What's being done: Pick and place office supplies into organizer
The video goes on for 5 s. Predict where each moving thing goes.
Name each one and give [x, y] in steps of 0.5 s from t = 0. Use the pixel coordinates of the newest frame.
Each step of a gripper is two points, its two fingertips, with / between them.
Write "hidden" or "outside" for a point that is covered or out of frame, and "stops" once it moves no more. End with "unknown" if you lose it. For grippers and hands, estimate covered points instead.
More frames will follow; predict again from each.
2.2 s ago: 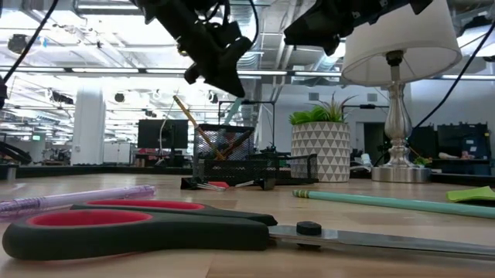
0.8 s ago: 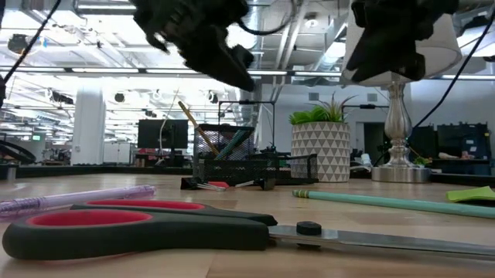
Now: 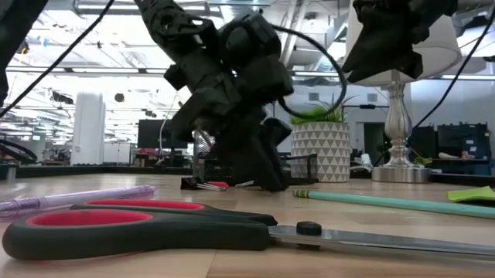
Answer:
mint green pencil: [402, 203] [407, 204] [408, 200] [376, 189] [343, 178] [343, 178] [343, 178] [343, 178] [341, 178] [308, 134] [237, 53]
robot's left gripper: [286, 190]/[279, 192] [302, 194]/[296, 196] [295, 208]/[294, 209] [270, 172]/[270, 172] [266, 162]/[266, 162] [265, 162]/[265, 162] [263, 162]/[263, 162] [263, 162]/[263, 162] [268, 155]/[268, 155] [251, 67]/[251, 66] outside
robot's right gripper: [344, 72]/[348, 80] [345, 61]/[350, 67] [345, 59]/[350, 65] [349, 56]/[353, 62] [342, 130]/[346, 129] [311, 149]/[314, 150] [296, 160]/[299, 163] [295, 177]/[299, 177] [297, 178]/[298, 178] [276, 156]/[277, 157] [231, 18]/[232, 19]

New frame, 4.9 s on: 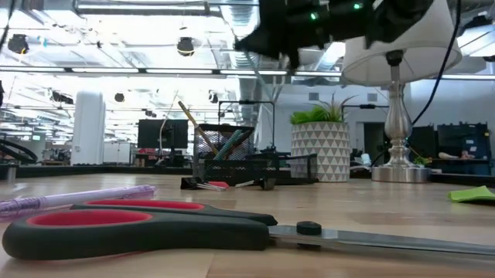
mint green pencil: [244, 48] [213, 72] [204, 119] [207, 132] [210, 142] stops
robot's left gripper: outside outside outside outside [164, 23]/[163, 21] [127, 130]/[128, 127] [122, 160]/[123, 158] [70, 109]/[71, 104] [59, 138]/[61, 134] [70, 194]/[72, 191] [9, 200]/[11, 200]
robot's right gripper: [234, 45]/[235, 46] [209, 54]/[209, 54] [192, 102]/[193, 103] [189, 103]/[192, 105] [195, 37]/[198, 40] [246, 24]/[248, 27] [261, 46]/[263, 48] [251, 32]/[252, 33] [259, 29]/[254, 32] [222, 48]/[219, 51] [218, 38]/[216, 42]

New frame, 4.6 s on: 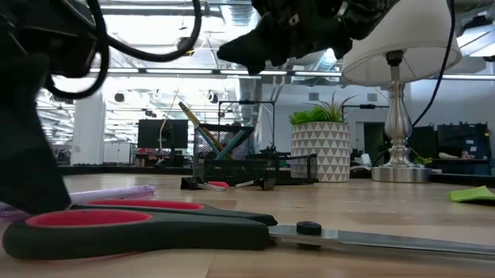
translucent purple pen: [68, 200] [77, 195] [85, 191] [85, 191] [85, 191] [85, 191] [85, 191] [85, 191] [96, 191] [118, 191] [125, 191]
robot's left gripper: [63, 211]/[65, 208] [5, 192]/[6, 193] [83, 53]/[84, 51] [81, 73]/[81, 72] [83, 106]/[70, 101] [73, 134]/[48, 129] [70, 154]/[47, 150] [56, 192]/[28, 190] [105, 216]/[92, 217] [132, 217]/[123, 219] [156, 221]/[147, 222]
robot's right gripper: [221, 50]/[218, 54] [217, 36]/[215, 39] [218, 37]/[215, 40] [221, 31]/[217, 35] outside outside outside outside outside outside outside

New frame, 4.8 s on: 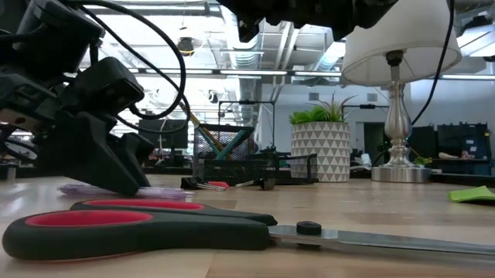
translucent purple pen: [125, 192] [125, 191] [124, 191] [125, 166] [128, 125] [170, 66] [203, 93] [210, 103] [169, 145] [136, 179] [136, 179]
robot's left gripper: [139, 217]/[127, 219] [161, 224]/[152, 227] [162, 226]/[153, 229] [173, 227]/[173, 227] [185, 134]/[186, 134] [211, 83]/[211, 83] [227, 117]/[227, 117] [232, 133]/[232, 133] [233, 130]/[232, 130] [191, 96]/[191, 96] [164, 92]/[164, 92]
robot's right gripper: outside outside outside outside/[209, 4] outside outside/[244, 10] [294, 109]/[294, 115] [363, 151]/[362, 151] [368, 147]/[367, 147] [359, 142]/[359, 142] [345, 128]/[345, 128]

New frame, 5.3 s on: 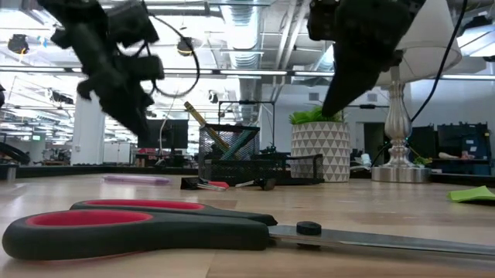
mint green pencil: [215, 141] [215, 141] [215, 136] [215, 129] [210, 117] [207, 119] [205, 121] [209, 128] [216, 137] stops
translucent purple pen: [136, 179] [136, 179] [126, 180] [118, 182] [114, 182] [114, 182] [114, 182] [114, 182] [114, 182] [114, 182] [107, 181]
yellow pencil: [215, 136] [215, 136] [218, 135] [221, 134] [230, 133] [222, 135] [217, 136] stops
robot's left gripper: [151, 140]/[149, 140] [146, 191]/[139, 194] [133, 194]/[133, 194] [139, 191]/[141, 190] [113, 189]/[113, 191] [154, 137]/[157, 136] [167, 109]/[171, 106] [176, 107]/[181, 102] [156, 115]/[157, 110] [52, 172]/[48, 170] [64, 192]/[65, 187]
robot's right gripper: [324, 115]/[325, 117] [310, 107]/[311, 110] [311, 106]/[312, 109] [314, 105]/[314, 108] [317, 103]/[316, 106] [295, 103]/[295, 106] [290, 103]/[290, 106] [290, 103]/[290, 106] [295, 103]/[294, 106] [286, 95]/[286, 99] [281, 92]/[282, 96]

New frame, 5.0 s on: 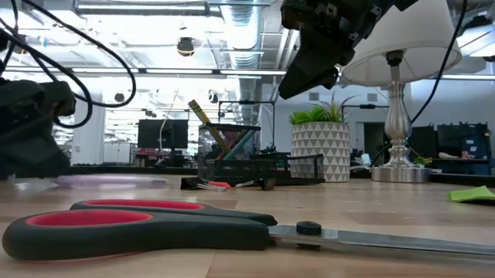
translucent purple pen: [107, 181] [108, 183] [112, 183] [117, 184] [118, 184] [118, 184] [118, 184] [118, 184] [118, 184] [117, 174] [108, 124]
robot's left gripper: [64, 192]/[65, 187] [75, 183]/[74, 175] [80, 178]/[79, 167] [107, 198]/[113, 198] [93, 200]/[102, 204] [90, 199]/[99, 204] [97, 199]/[106, 204] [105, 196]/[116, 199] [112, 197]/[125, 199] [123, 196]/[127, 197] [91, 184]/[93, 184]
robot's right gripper: [281, 92]/[282, 96] [279, 95]/[279, 99] [277, 98]/[278, 101] [277, 97]/[277, 100] [280, 97]/[280, 100] [270, 93]/[270, 96] [258, 89]/[259, 92] [253, 81]/[254, 84] [250, 76]/[250, 79] [249, 74]/[250, 78] [250, 64]/[250, 68]

